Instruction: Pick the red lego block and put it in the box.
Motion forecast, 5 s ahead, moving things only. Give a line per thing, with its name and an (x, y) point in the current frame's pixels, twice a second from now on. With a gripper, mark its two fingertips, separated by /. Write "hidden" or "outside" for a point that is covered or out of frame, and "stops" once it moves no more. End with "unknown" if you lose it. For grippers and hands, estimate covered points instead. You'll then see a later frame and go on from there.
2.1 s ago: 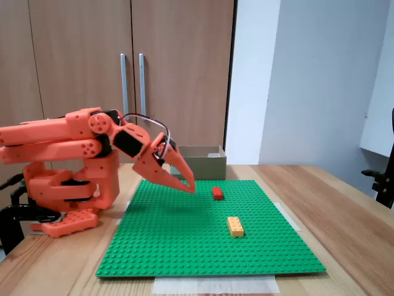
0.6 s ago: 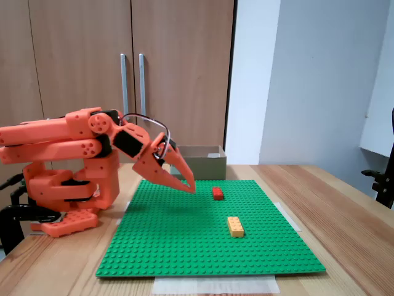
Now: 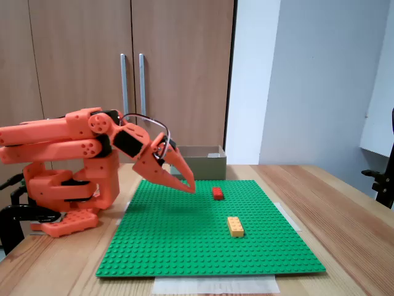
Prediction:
gripper: (190, 202)/(190, 202) (190, 202)/(190, 202) (190, 202)/(190, 202) (190, 202)/(190, 202) (188, 205)/(188, 205) (186, 195)/(186, 195) (191, 174)/(196, 173) (200, 174)/(220, 172) (202, 185)/(227, 185) (206, 189)/(229, 190) (207, 196)/(229, 199)

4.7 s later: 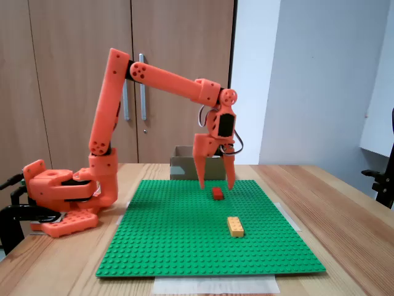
red lego block: (217, 193) (217, 193) (217, 193) (217, 193) (215, 193) (212, 194) (209, 185) (205, 162) (201, 139) (198, 122) (199, 121)
gripper: (204, 191)/(227, 193) (209, 197)/(231, 199) (209, 196)/(230, 197) (208, 196)/(228, 198) (208, 196)/(218, 197) (208, 196)/(215, 197) (204, 196)/(210, 197) (199, 188)/(206, 188) (201, 156)/(207, 155) (194, 120)/(199, 118) (195, 125)/(199, 123)

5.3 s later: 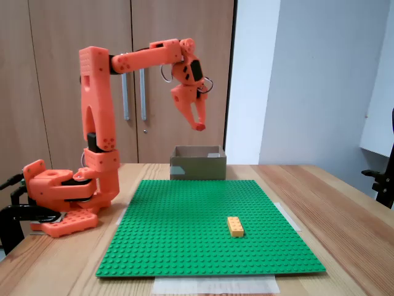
red lego block: (200, 127) (203, 147) hidden hidden hidden hidden hidden hidden hidden hidden hidden
gripper: (197, 129)/(201, 127) (198, 148)/(202, 146) (197, 163)/(201, 162) (195, 169)/(198, 167) (193, 171)/(197, 169) (199, 167)/(204, 164) (205, 141)/(207, 139) (217, 128)/(217, 128) (212, 145)/(212, 145) (198, 181)/(198, 181) (190, 203)/(190, 203)

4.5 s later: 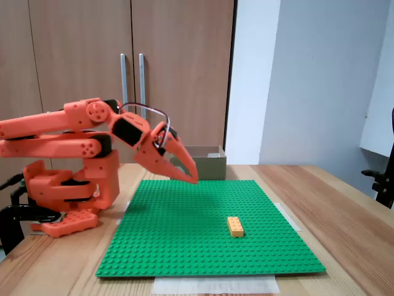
gripper: (198, 181)/(198, 181) (190, 203)/(190, 203) stops

